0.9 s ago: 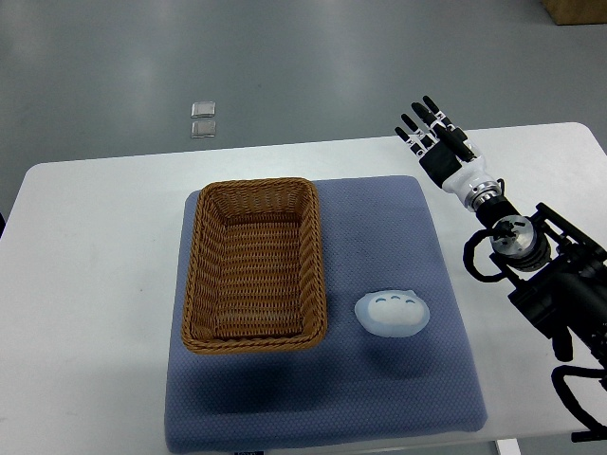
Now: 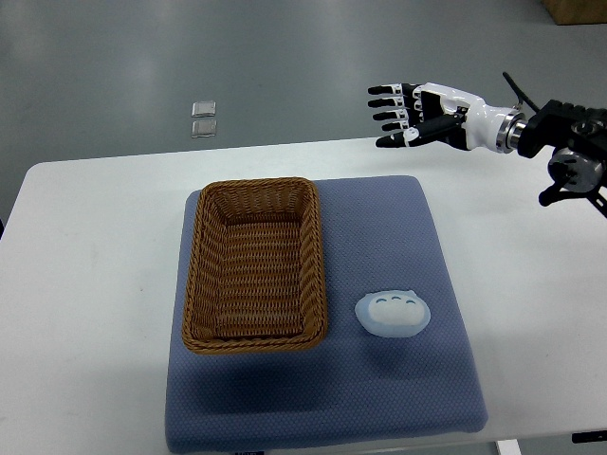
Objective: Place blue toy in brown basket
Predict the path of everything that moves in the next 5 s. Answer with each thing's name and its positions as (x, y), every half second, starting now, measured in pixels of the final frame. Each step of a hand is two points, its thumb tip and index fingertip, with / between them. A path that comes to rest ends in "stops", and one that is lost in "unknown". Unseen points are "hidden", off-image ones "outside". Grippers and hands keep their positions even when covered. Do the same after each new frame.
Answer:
light blue plush toy: (393, 314) (393, 314) (393, 314) (393, 314) (393, 314) (395, 315) (397, 317) (404, 292) (353, 229) (262, 218) (267, 241)
five-fingered robot hand: (377, 143)/(369, 91) (399, 197)/(371, 148) (422, 251)/(372, 204) (423, 287)/(369, 241) (412, 313)/(363, 265) (407, 323)/(366, 282) (402, 333)/(369, 298) (401, 304)/(379, 276) (347, 234)/(330, 207) (255, 225)/(236, 197) (261, 250)/(244, 224)

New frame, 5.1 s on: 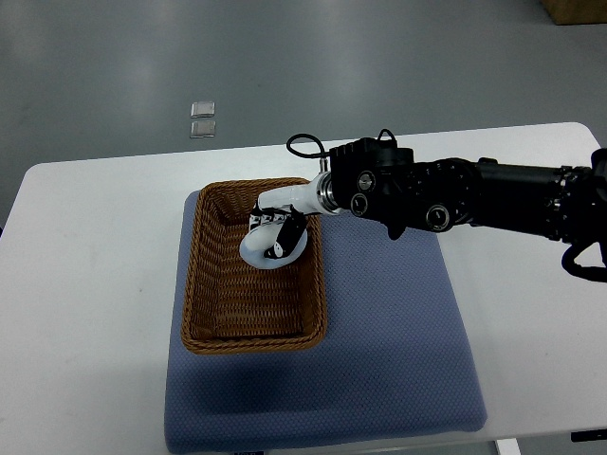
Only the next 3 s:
light blue plush toy: (273, 245) (277, 246) (264, 249) (256, 255) (251, 260) stops
five-fingered robot hand: (267, 254)/(250, 228) (275, 264)/(249, 235) (260, 256)/(233, 225) (249, 253)/(218, 214) (258, 203)/(233, 153) (331, 104)/(316, 56) (412, 69)/(391, 35)

